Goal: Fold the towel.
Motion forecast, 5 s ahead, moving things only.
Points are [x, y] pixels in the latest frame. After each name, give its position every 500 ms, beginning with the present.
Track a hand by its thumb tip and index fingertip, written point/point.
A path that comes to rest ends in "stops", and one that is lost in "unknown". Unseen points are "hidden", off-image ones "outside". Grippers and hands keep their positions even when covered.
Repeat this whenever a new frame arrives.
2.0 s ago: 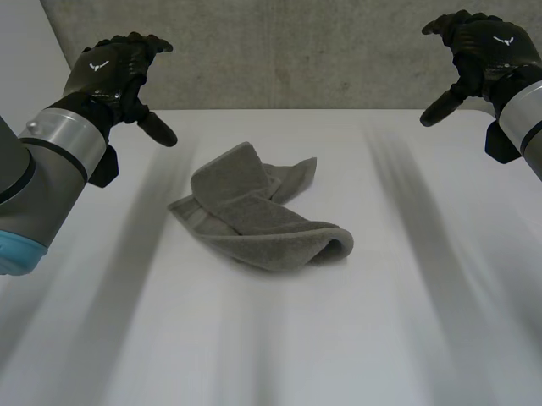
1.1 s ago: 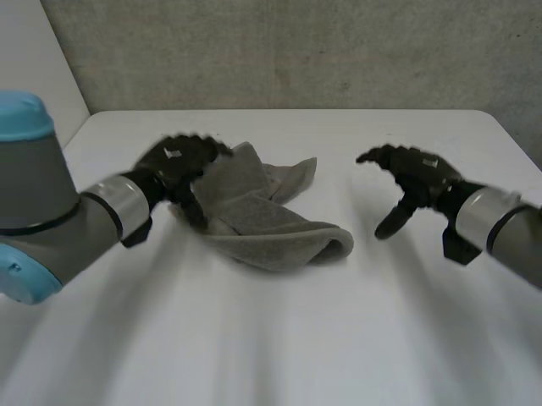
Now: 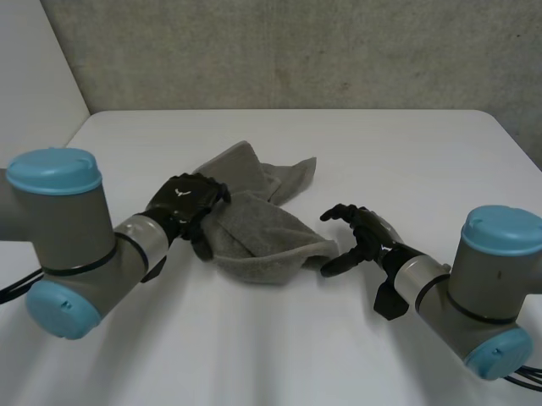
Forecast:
gray towel: [255, 216] [256, 216] [268, 217] [288, 218] [304, 219] [302, 224] [300, 224] [296, 221] [299, 217] [302, 215] [291, 220]
left robot hand: [207, 256]/[229, 199] [202, 256]/[218, 213] [216, 258]/[230, 217] [242, 261]/[257, 212] [257, 249]/[273, 195] [246, 262]/[264, 200] [287, 286]/[306, 220] [292, 294]/[306, 234] [272, 269]/[283, 222] [249, 246]/[258, 214] [219, 227]/[226, 207]
right robot hand: [324, 271]/[322, 218] [332, 253]/[328, 222] [350, 234]/[343, 214] [374, 216]/[363, 197] [388, 200]/[375, 163] [404, 269]/[373, 193] [400, 295]/[353, 222] [367, 269]/[341, 237] [365, 236]/[353, 220] [366, 222]/[359, 213] [382, 250]/[368, 209]

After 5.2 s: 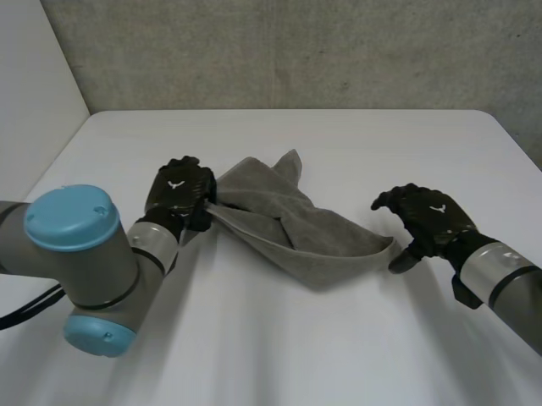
gray towel: [284, 223] [261, 227] [256, 211] [251, 169] [247, 95] [286, 219] [286, 221] [286, 223] [294, 220] [298, 212] [297, 199]
left robot hand: [206, 220]/[213, 203] [182, 214]/[189, 198] [166, 184]/[175, 168] [145, 126]/[156, 112] [126, 60]/[138, 47] [189, 259]/[206, 237] [186, 267]/[199, 240] [183, 274]/[191, 243] [181, 276]/[186, 247] [167, 252]/[173, 227] [146, 210]/[153, 192]
right robot hand: [392, 268]/[373, 207] [382, 281]/[367, 239] [376, 216]/[362, 186] [377, 120]/[364, 101] [385, 60]/[371, 47] [370, 253]/[350, 238] [388, 264]/[378, 246] [407, 275]/[407, 255] [445, 250]/[445, 234] [469, 216]/[465, 204] [479, 182]/[471, 173]

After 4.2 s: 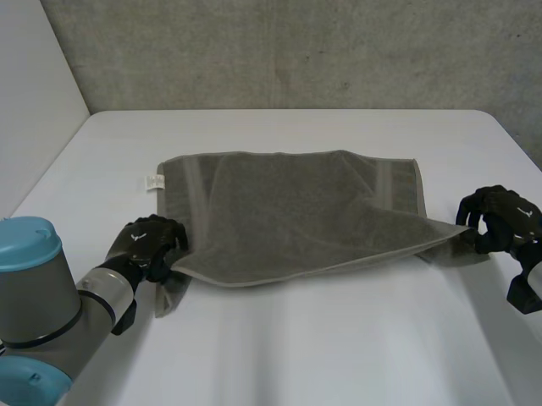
gray towel: [298, 219] [297, 207] [297, 194] [297, 191] [300, 221] [300, 234] [310, 222] [313, 220] [311, 223] stops
left robot hand: [180, 277]/[185, 249] [159, 235]/[165, 213] [138, 194]/[145, 177] [122, 175]/[131, 163] [130, 230]/[141, 218] [145, 223]/[158, 212] [172, 194]/[183, 183] [183, 203]/[204, 165] [178, 210]/[205, 149] [168, 231]/[196, 167] [158, 272]/[186, 211]
right robot hand: [462, 236]/[461, 223] [473, 202]/[467, 192] [483, 169]/[474, 160] [491, 157]/[479, 150] [491, 217]/[478, 210] [480, 203]/[465, 196] [449, 175]/[437, 167] [440, 174]/[426, 160] [452, 178]/[431, 134] [463, 202]/[439, 149] [470, 247]/[448, 208]

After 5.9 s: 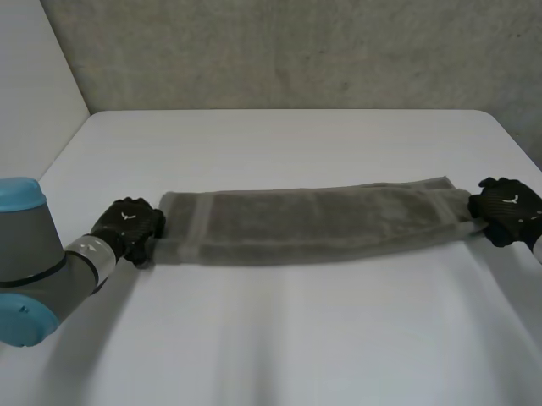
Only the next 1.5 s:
gray towel: [315, 224] [291, 228] [270, 231] [268, 231]
left robot hand: [145, 263]/[161, 234] [130, 249]/[144, 211] [120, 239]/[132, 194] [124, 242]/[137, 196]
right robot hand: [486, 230]/[473, 213] [352, 214]/[336, 198] [238, 205]/[218, 190] [208, 220]/[187, 206]

